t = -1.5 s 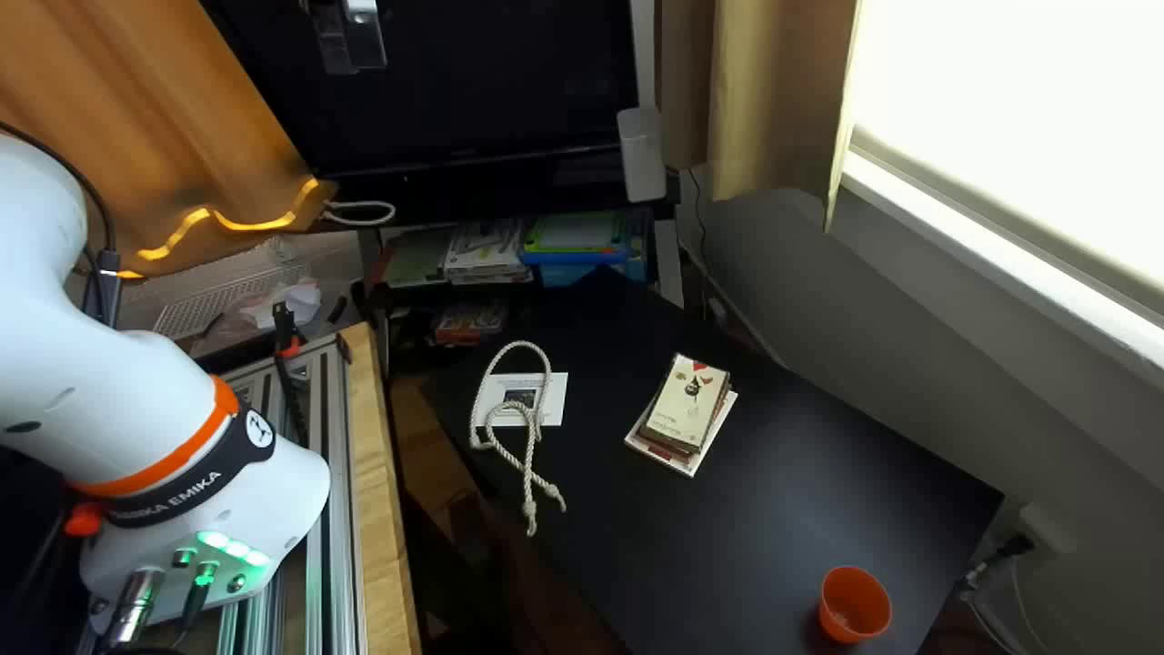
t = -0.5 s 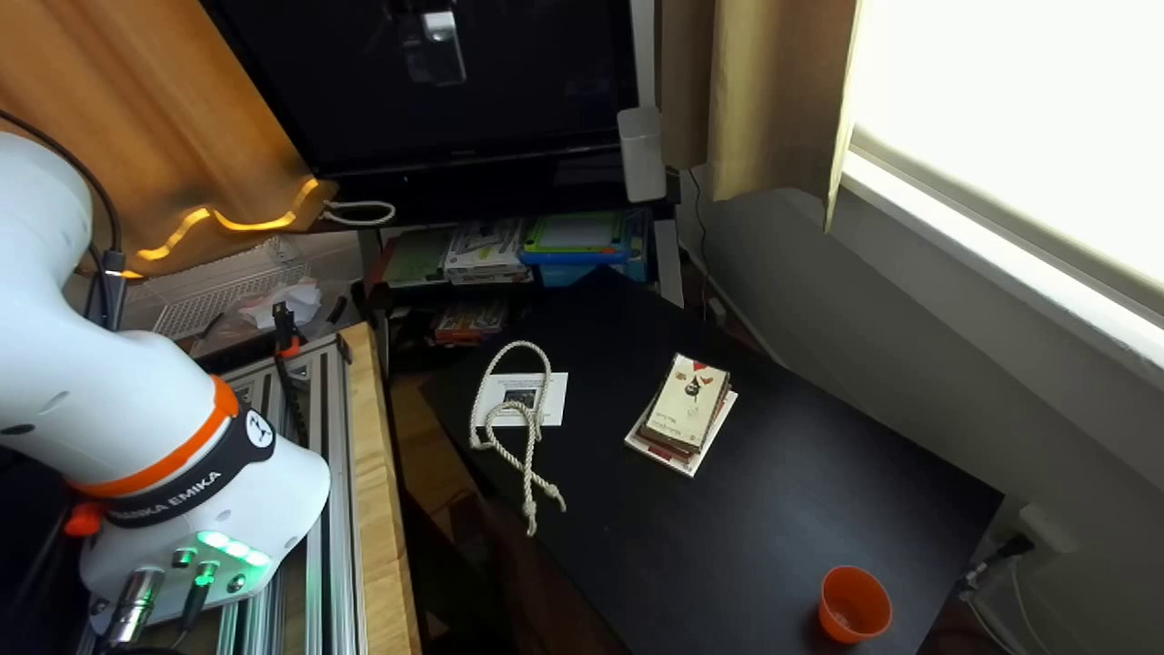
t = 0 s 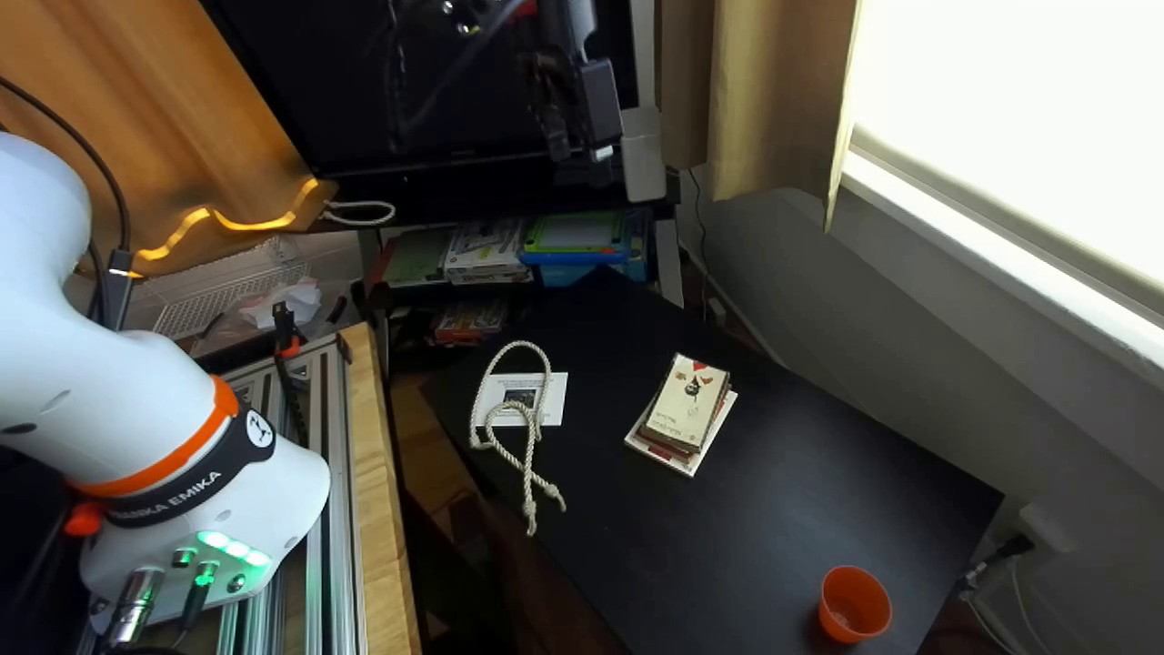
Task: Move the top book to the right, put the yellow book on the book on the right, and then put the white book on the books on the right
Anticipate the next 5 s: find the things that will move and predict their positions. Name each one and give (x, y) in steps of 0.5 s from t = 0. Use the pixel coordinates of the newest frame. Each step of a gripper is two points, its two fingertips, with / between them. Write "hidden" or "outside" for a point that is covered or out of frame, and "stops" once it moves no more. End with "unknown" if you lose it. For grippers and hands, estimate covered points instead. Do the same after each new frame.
gripper: (603, 182)/(563, 159) (622, 240)/(582, 213) (626, 231)/(586, 205) (642, 266)/(601, 241) (661, 307)/(619, 287) (661, 330)/(621, 309) (669, 332)/(629, 312) (676, 359)/(636, 340) (676, 387)/(637, 369) (687, 398)/(647, 384) (694, 405)/(654, 393)

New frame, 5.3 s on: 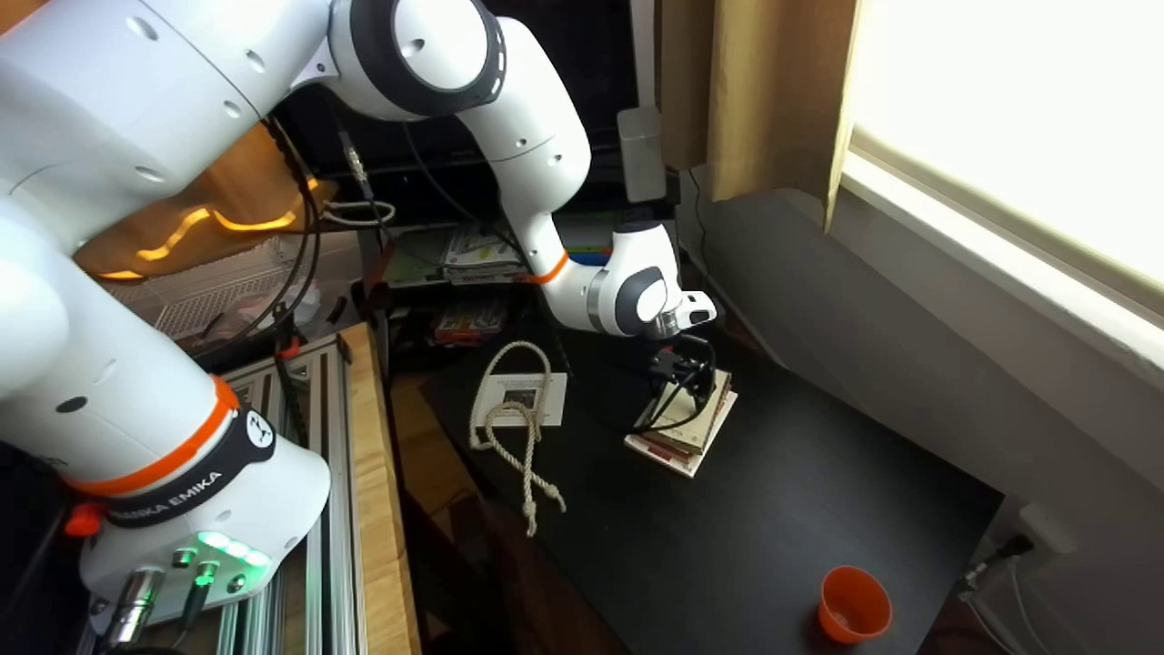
cream paperback book: (689, 406) (700, 410) (723, 420) (742, 429) (755, 437) (772, 445) stops
gripper: (701, 406)/(660, 395) (710, 410)/(668, 399) (725, 426)/(685, 409) (748, 431)/(709, 410) (756, 449)/(720, 423) (773, 469)/(737, 437) (767, 425)/(732, 396) (721, 381)/(692, 355) (704, 381)/(679, 355) (702, 389)/(679, 363) (701, 383)/(689, 369)

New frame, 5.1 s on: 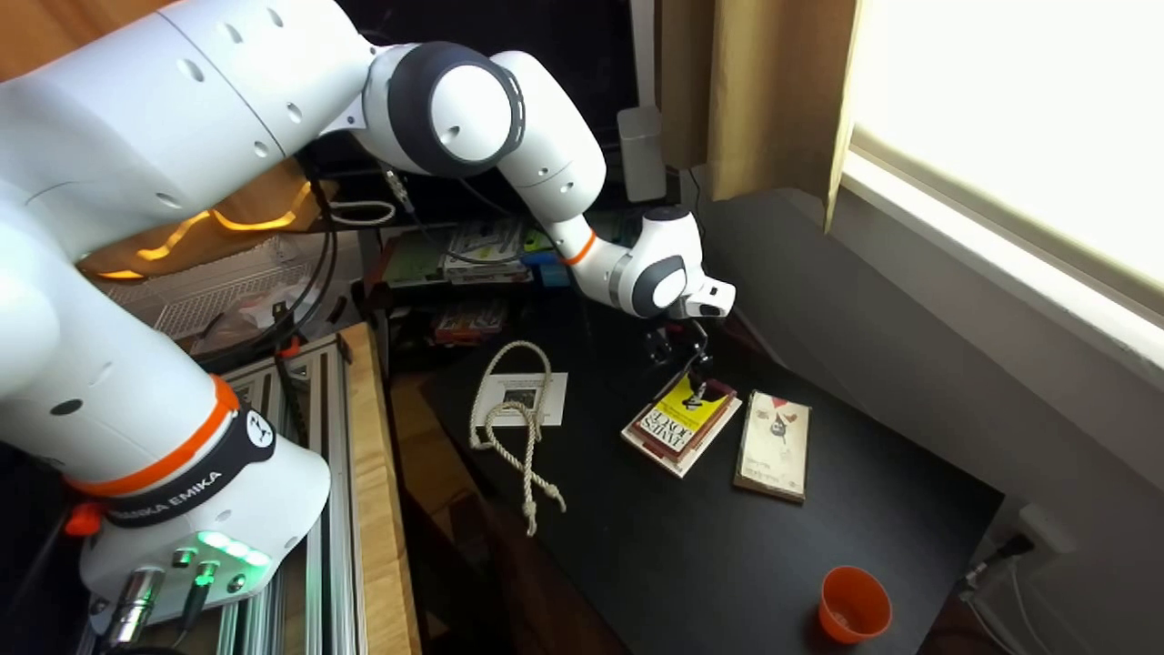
yellow James Joyce book: (684, 413) (682, 420) (683, 421) (684, 422) (684, 422) (686, 426) (689, 428) (692, 428) (692, 414) (702, 402) (712, 399)
gripper: (701, 382)/(690, 369) (701, 378)/(700, 377) (710, 376)/(709, 374) (713, 378)/(699, 362) (707, 403)/(682, 380) (705, 418)/(678, 398) (700, 420)/(685, 409) (701, 417)/(695, 413) (701, 397)/(694, 394) (712, 379)/(704, 376) (722, 375)/(713, 374)

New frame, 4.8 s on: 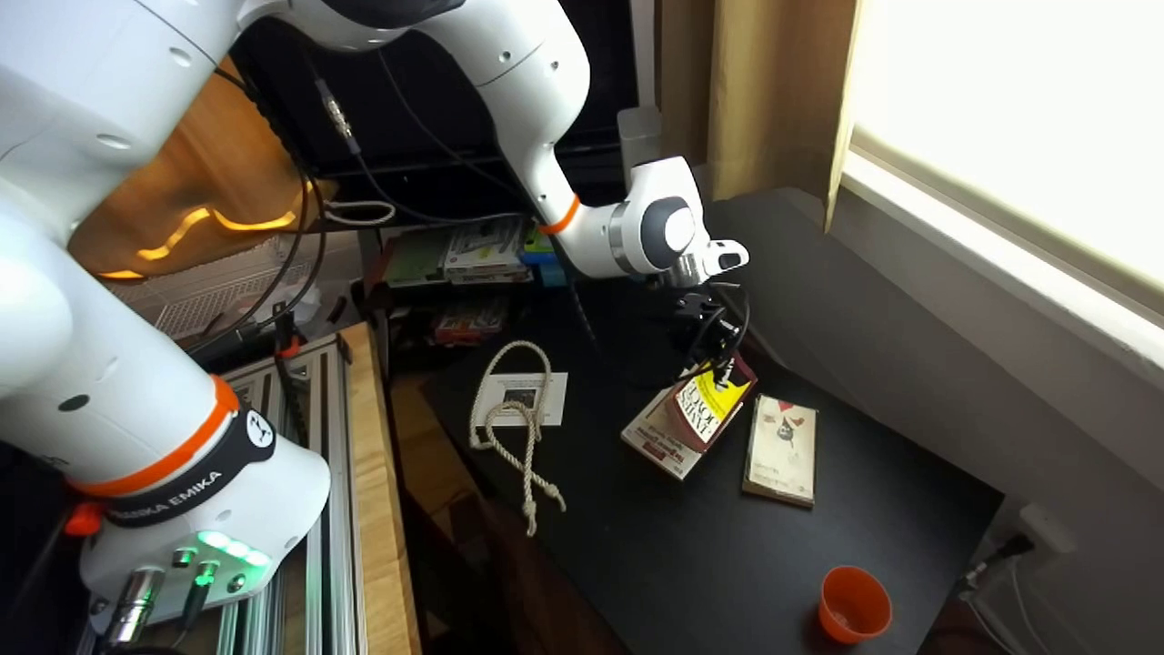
yellow James Joyce book: (711, 398) (715, 400) (733, 411) (753, 423) (773, 435) (785, 439) (795, 442) stops
gripper: (721, 375)/(712, 374) (723, 375)/(715, 374) (748, 391)/(739, 391) (773, 399)/(763, 400) (786, 403)/(777, 405) (788, 413)/(778, 414) (788, 415)/(757, 419) (784, 402)/(735, 406) (741, 387)/(694, 384) (701, 387)/(658, 378) (693, 397)/(658, 389)

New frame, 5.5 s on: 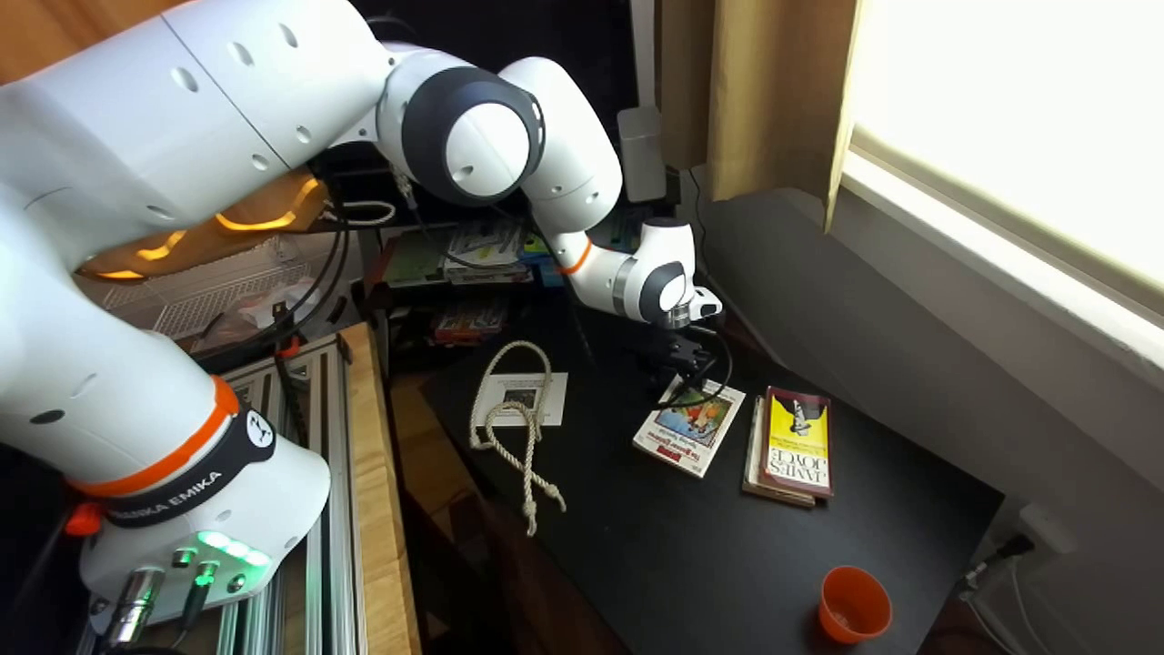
white illustrated book: (689, 424) (701, 424) (710, 421) (711, 421) (712, 430) stops
gripper: (680, 395)/(667, 392) (673, 395)/(672, 394) (690, 376)/(665, 369) (707, 370)/(667, 355) (709, 393)/(667, 377) (718, 397)/(675, 382) (726, 390)/(681, 381) (734, 389)/(688, 384) (740, 387)/(693, 385) (739, 388)/(692, 388) (727, 389)/(682, 387)

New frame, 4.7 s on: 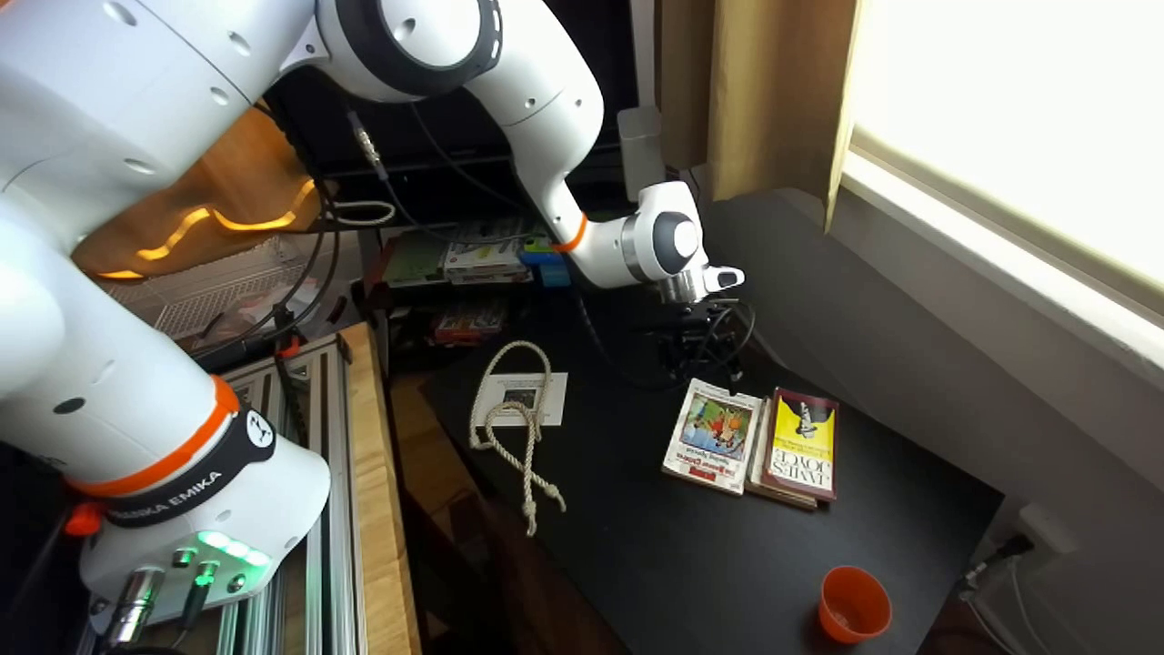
white illustrated book: (713, 437) (713, 437) (713, 437) (713, 437) (713, 437) (715, 434) (695, 420) (713, 414) (737, 405) (767, 401) (782, 406)
gripper: (735, 391)/(688, 390) (727, 386)/(683, 384) (728, 385)/(686, 383) (728, 389)/(698, 388) (719, 391)/(712, 391) (724, 384)/(723, 384) (725, 370)/(725, 370) (746, 359)/(746, 359) (770, 344)/(769, 344) (800, 333)/(799, 333) (812, 339)/(811, 339)

